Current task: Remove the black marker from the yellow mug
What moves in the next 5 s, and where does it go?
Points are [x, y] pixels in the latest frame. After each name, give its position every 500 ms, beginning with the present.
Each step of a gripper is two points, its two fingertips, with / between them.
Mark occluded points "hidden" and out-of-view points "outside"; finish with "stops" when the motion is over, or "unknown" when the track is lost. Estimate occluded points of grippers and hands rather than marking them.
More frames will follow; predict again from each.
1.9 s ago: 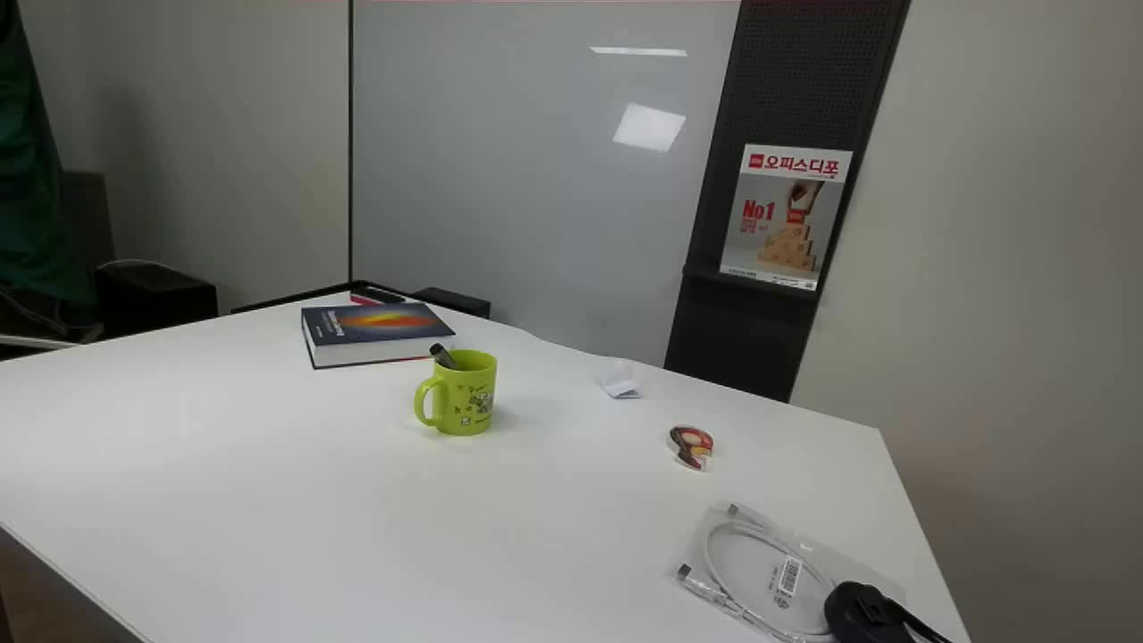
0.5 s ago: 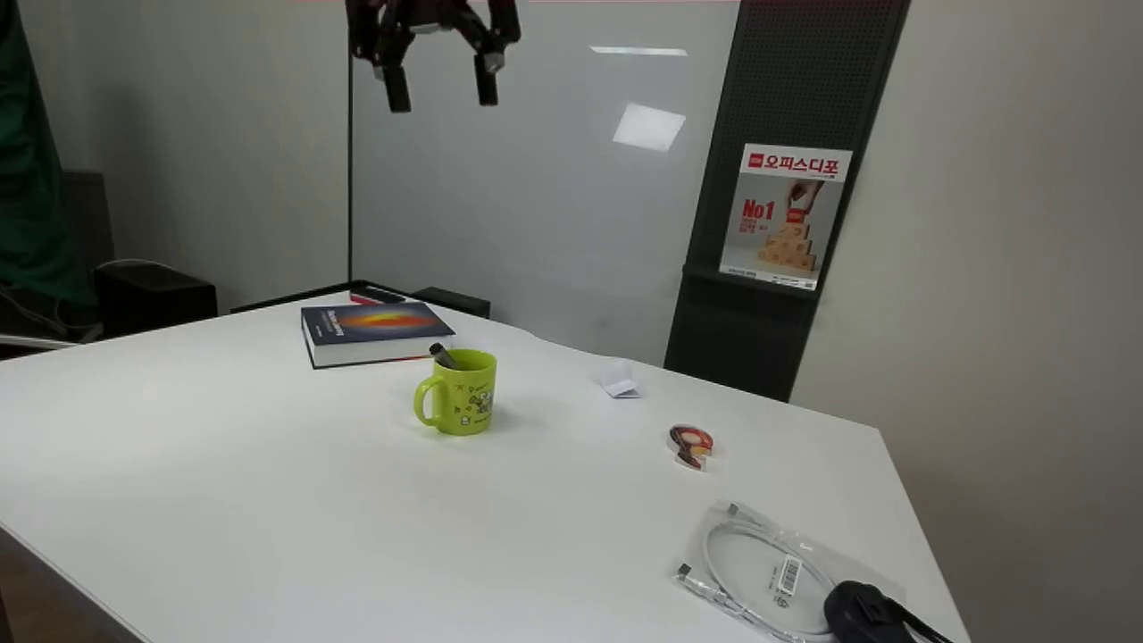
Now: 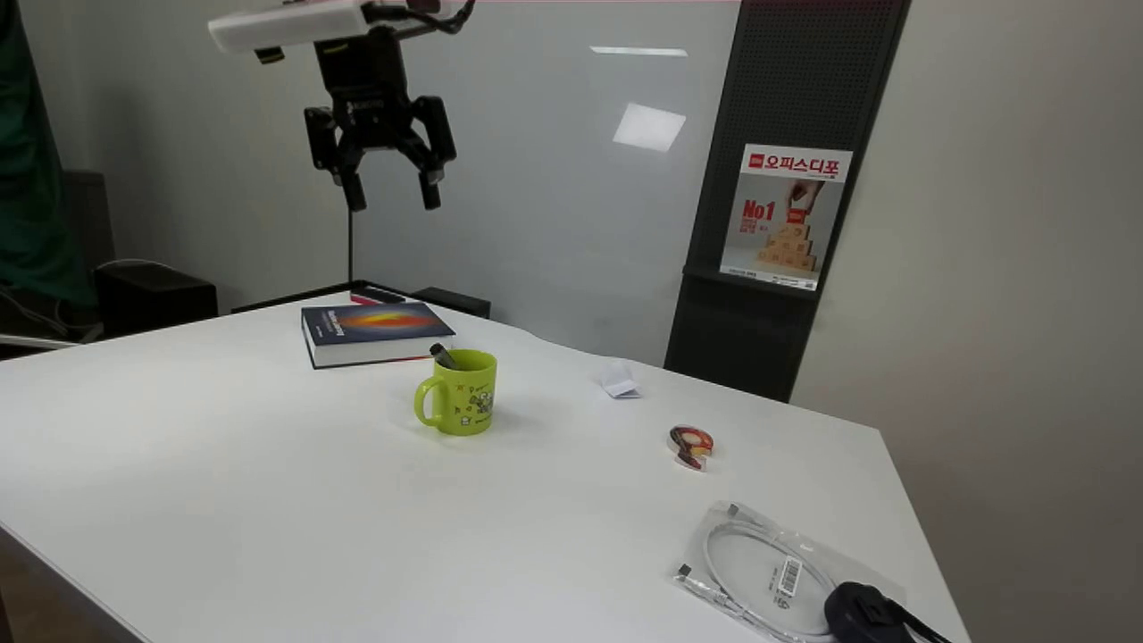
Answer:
gripper: [430, 209]/[361, 210] [427, 240]/[361, 239] [437, 265]/[371, 262] [445, 321]/[381, 318] [455, 343]/[394, 342] [467, 350]/[417, 350] [459, 350]/[438, 350] [456, 344]/[455, 344] [467, 344]/[437, 344] [470, 342]/[412, 339] [456, 355]/[400, 350]

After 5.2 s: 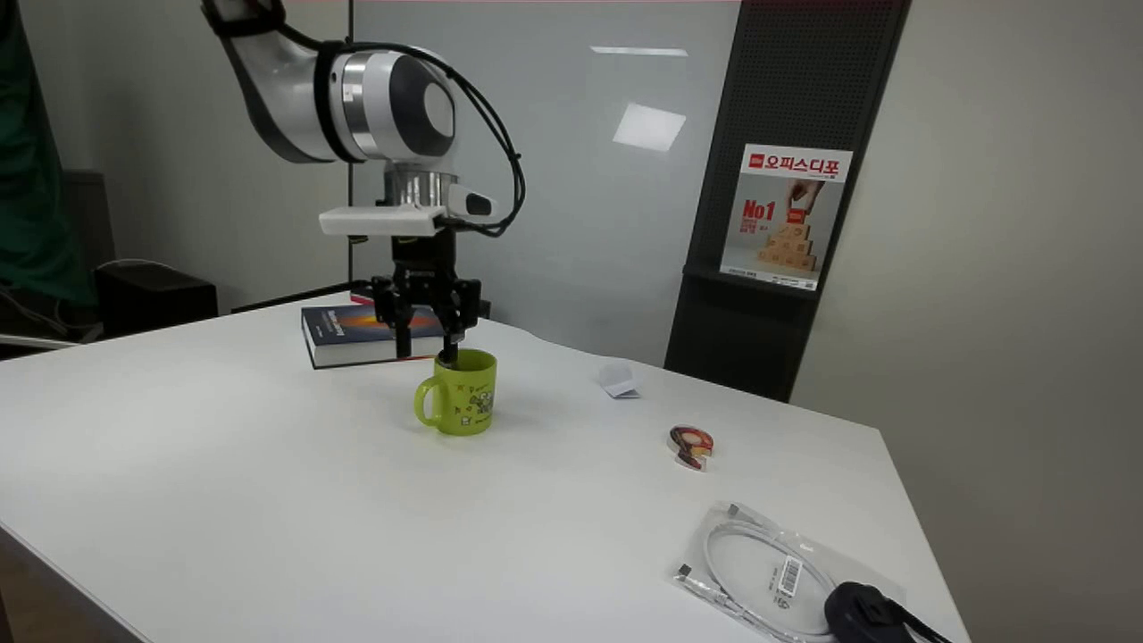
gripper: [449, 361]/[405, 357] [448, 363]/[434, 361] [454, 362]/[442, 361] [462, 321]/[450, 319] [458, 235]/[445, 235] [470, 248]/[423, 245] [485, 327]/[424, 320] [498, 353]/[441, 347] [497, 354]/[441, 347] [505, 343]/[450, 336] [509, 352]/[466, 346]

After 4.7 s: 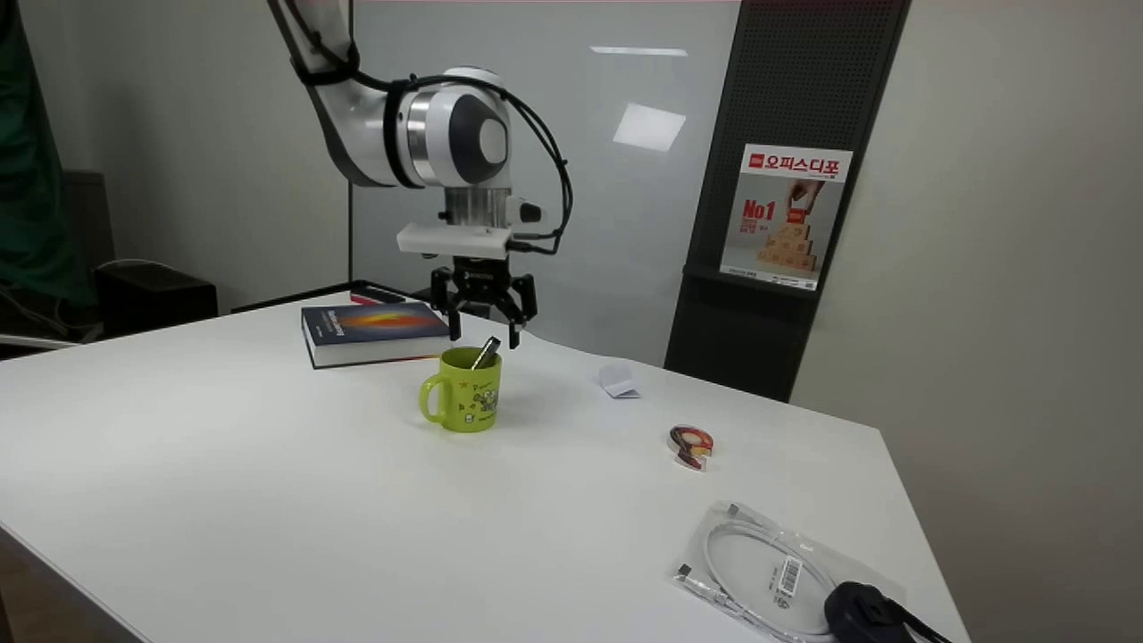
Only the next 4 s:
black marker: [471, 375] [471, 374] [480, 371] [489, 342] [487, 301] [502, 348] [509, 400] [499, 440] [493, 464]
gripper: [512, 347]/[457, 340] [503, 349]/[473, 344] [503, 346]/[490, 344] [508, 317]/[495, 315] [506, 271]/[493, 270] [534, 299]/[520, 297] [538, 395]/[524, 391] [535, 422]/[504, 411] [573, 355]/[519, 341]

